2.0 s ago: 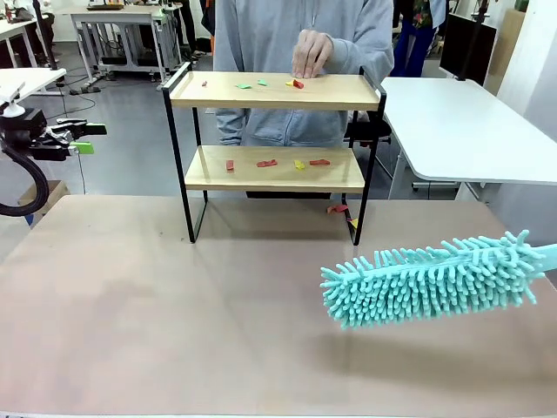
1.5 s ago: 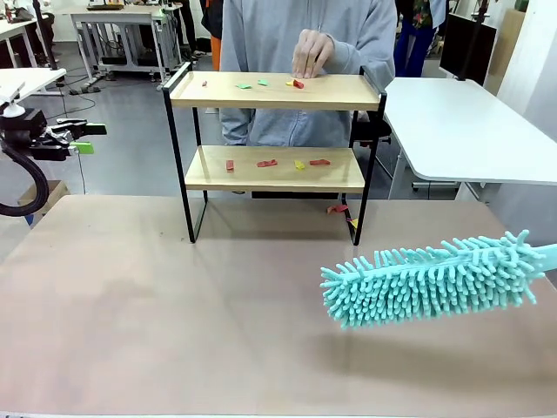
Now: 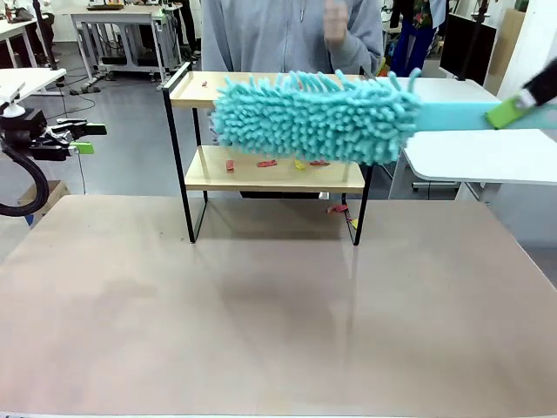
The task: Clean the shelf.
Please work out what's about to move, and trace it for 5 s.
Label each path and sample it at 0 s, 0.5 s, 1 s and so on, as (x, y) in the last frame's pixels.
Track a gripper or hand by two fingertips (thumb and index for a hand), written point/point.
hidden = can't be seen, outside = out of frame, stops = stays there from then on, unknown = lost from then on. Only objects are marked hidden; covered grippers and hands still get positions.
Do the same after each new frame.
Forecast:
turquoise microfiber duster: (370, 118) (341, 80) (312, 43) (258, 10) (222, 11) (224, 21) (220, 31) (199, 39) (186, 51) (183, 65) (199, 72)
robot's right gripper: (485, 123)/(485, 122) (494, 124)/(494, 123) (400, 62)/(394, 59) outside (254, 5)/(244, 1) (249, 9)/(239, 6) (226, 30)/(217, 27) (190, 47)/(182, 44) (172, 49)/(164, 46) (173, 72)/(165, 70) (188, 81)/(180, 79)

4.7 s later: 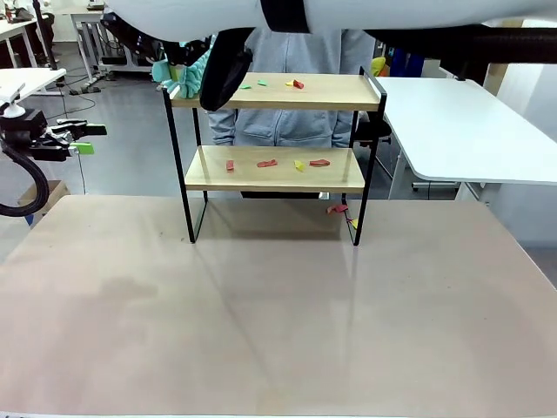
turquoise microfiber duster: (184, 70) (209, 73) (265, 73) (321, 72) (367, 69) (373, 57) (373, 36) (371, 11) (316, 22) (287, 103) (311, 207)
green paper scrap: (244, 86) (244, 86) hidden hidden hidden hidden hidden (372, 91) stops
green paper scrap: (262, 83) hidden hidden hidden hidden (344, 160) (344, 160) (344, 160) (344, 160) hidden (344, 160)
red paper scrap: (298, 84) (298, 84) hidden hidden hidden (343, 220) (343, 220) (343, 220) (343, 220) (343, 220) hidden
robot's right gripper: (175, 75)/(167, 73) (208, 85)/(200, 83) (273, 97)/(265, 95) (339, 111)/(332, 109) (392, 110)/(385, 108) (398, 77)/(391, 75) (398, 76)/(390, 74) (416, 19)/(408, 16) (378, 26)/(371, 23) (383, 112)/(379, 113) (406, 241)/(403, 245)

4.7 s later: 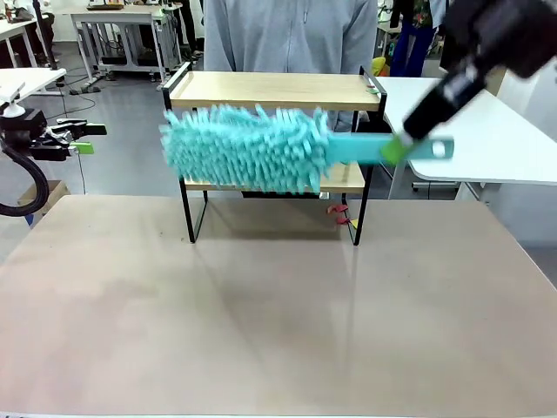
turquoise microfiber duster: (292, 149) (324, 246) (332, 248) (336, 249) (336, 249) (336, 249) (336, 249) (335, 249) (316, 219) (276, 178) (269, 173)
human hand: outside outside outside outside (293, 138)/(298, 145) (265, 140)/(263, 147) (246, 142)/(239, 149) (246, 142)/(239, 149) (246, 142)/(239, 149) (297, 67)/(294, 75) outside
robot's right gripper: (391, 165)/(388, 167) (413, 256)/(410, 259) (425, 258)/(422, 261) (424, 259)/(421, 262) (424, 259)/(421, 262) (424, 259)/(421, 262) (424, 259)/(421, 262) (424, 259)/(421, 262) (399, 238)/(395, 240) (333, 211)/(326, 211) (320, 209)/(313, 209)

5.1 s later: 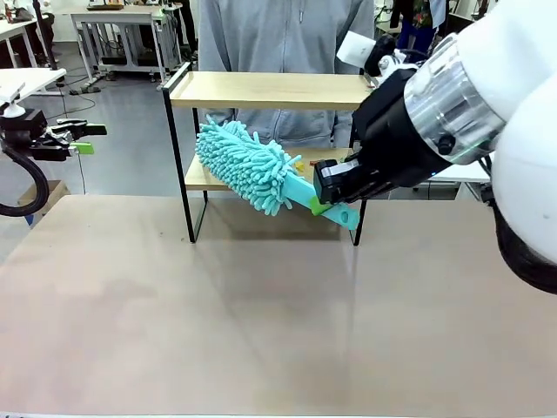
turquoise microfiber duster: (269, 173) (251, 165) (237, 154) (227, 150) (221, 152) (219, 155) (219, 159) (242, 159) (281, 156) (316, 155) (335, 156)
robot's right gripper: (323, 209)/(315, 209) (289, 199)/(281, 199) (259, 188)/(251, 187) (234, 172)/(227, 171) (217, 177)/(210, 175) (213, 194)/(206, 193) (212, 195)/(205, 194) (241, 189)/(234, 188) (273, 186)/(267, 184) (329, 188)/(323, 186) (380, 194)/(373, 192)

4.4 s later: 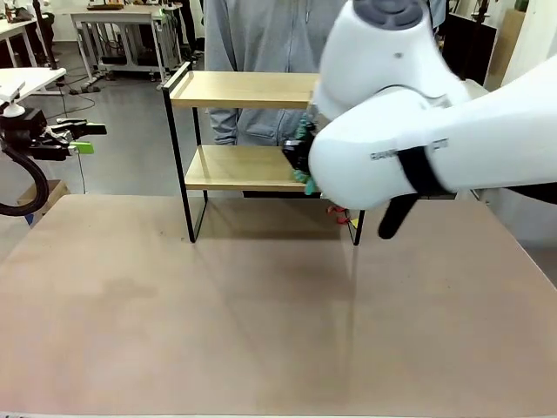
turquoise microfiber duster: (312, 154) (331, 156) (351, 158) (359, 149) (334, 152) (331, 209) (358, 240) (391, 261) (424, 282) (422, 262) (411, 232)
robot's right gripper: (316, 185)/(310, 182) (377, 197)/(371, 195) (378, 196)/(372, 194) (377, 177)/(370, 175) (368, 180)/(362, 178) (398, 225)/(393, 226) (486, 271)/(483, 273) (553, 280)/(552, 282) (550, 281)/(549, 283) (550, 281)/(549, 283) (532, 249)/(531, 252)

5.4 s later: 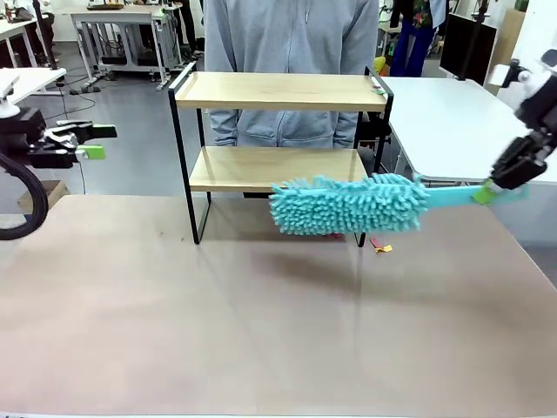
turquoise microfiber duster: (385, 203) (324, 188) (324, 199) (324, 199) (324, 199) (324, 199) (324, 199) (325, 200) (326, 200) stops
robot's left gripper: (107, 154)/(118, 133) (137, 166)/(144, 145) (142, 173)/(149, 152) (165, 186)/(169, 166) (205, 205)/(211, 187) (218, 220)/(228, 203) (249, 226)/(255, 206) (270, 215)/(270, 211) stops
robot's right gripper: (475, 198)/(475, 201) (425, 183)/(428, 186) (425, 185)/(428, 188) (425, 185)/(428, 188) (425, 185)/(428, 188) (425, 185)/(429, 188) (425, 185)/(429, 188) (427, 185)/(430, 188) (427, 185)/(430, 188) (427, 186)/(430, 189) (430, 167)/(451, 186)

